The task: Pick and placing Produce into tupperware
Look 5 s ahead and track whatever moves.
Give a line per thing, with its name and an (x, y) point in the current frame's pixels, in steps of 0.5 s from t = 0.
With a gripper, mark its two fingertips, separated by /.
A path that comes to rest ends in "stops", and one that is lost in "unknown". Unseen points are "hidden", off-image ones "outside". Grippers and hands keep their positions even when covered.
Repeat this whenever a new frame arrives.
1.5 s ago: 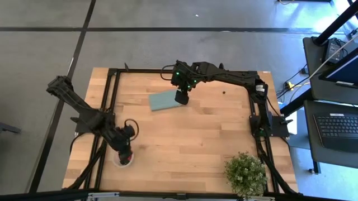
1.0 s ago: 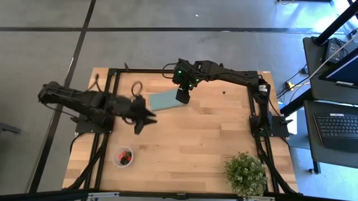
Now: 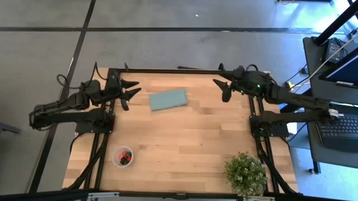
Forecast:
robot's right gripper: (213, 80)/(217, 73) (217, 85)/(221, 79) (221, 85)/(226, 81) (224, 84)/(230, 82) (221, 84)/(227, 83) (224, 83)/(231, 82) (219, 89)/(225, 87) (220, 87)/(225, 85) (222, 91)/(225, 89) (225, 93)/(230, 91) (225, 95)/(230, 93)

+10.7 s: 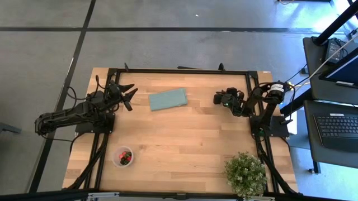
robot's left gripper: (135, 85)/(138, 89) (135, 85)/(138, 89) (135, 85)/(138, 88) (135, 84)/(137, 88) (138, 90)/(140, 94) (141, 96)/(141, 101) (141, 97)/(141, 101) (141, 97)/(141, 101) (141, 97)/(141, 102) (142, 95)/(142, 103) (153, 101)/(152, 111)
robot's right gripper: (220, 94)/(225, 93) (222, 93)/(223, 93) (212, 94)/(213, 94) (197, 85)/(198, 84) (179, 89)/(179, 87) (165, 118)/(165, 116) (164, 129)/(164, 128) (164, 130)/(164, 127) (161, 111)/(160, 105) (189, 94)/(191, 88) (210, 98)/(212, 92)

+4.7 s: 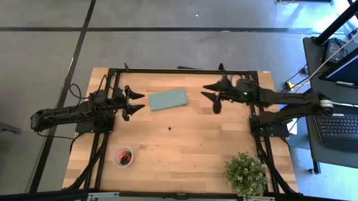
robot's left gripper: (145, 96)/(145, 105) (157, 103)/(157, 113) (168, 113)/(169, 122) (172, 121)/(172, 131) (172, 123)/(172, 132) (173, 125)/(174, 133) (170, 128)/(171, 136) (170, 128)/(170, 135) (170, 127)/(171, 132) (170, 128)/(171, 130) (172, 127)/(172, 127)
robot's right gripper: (201, 93)/(202, 88) (213, 98)/(214, 92) (214, 97)/(215, 92) (213, 99)/(214, 94) stops

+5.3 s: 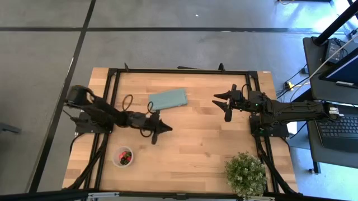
robot's left gripper: (173, 129)/(173, 129) (166, 117)/(166, 118) (166, 117)/(166, 118) (170, 117)/(169, 126) (189, 127)/(185, 135) (214, 135)/(210, 144) (215, 149)/(211, 158) (220, 150)/(217, 159) (217, 152)/(215, 161) stops

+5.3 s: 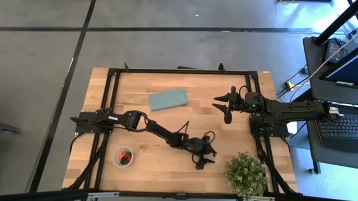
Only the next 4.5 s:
robot's left gripper: (217, 153)/(215, 162) (216, 154)/(215, 162) (216, 154)/(215, 159) (215, 154)/(214, 158) (215, 155)/(214, 156) (208, 146)/(208, 147) (172, 133)/(172, 135) (140, 140)/(140, 142) (124, 156)/(124, 157) (123, 153)/(124, 158)

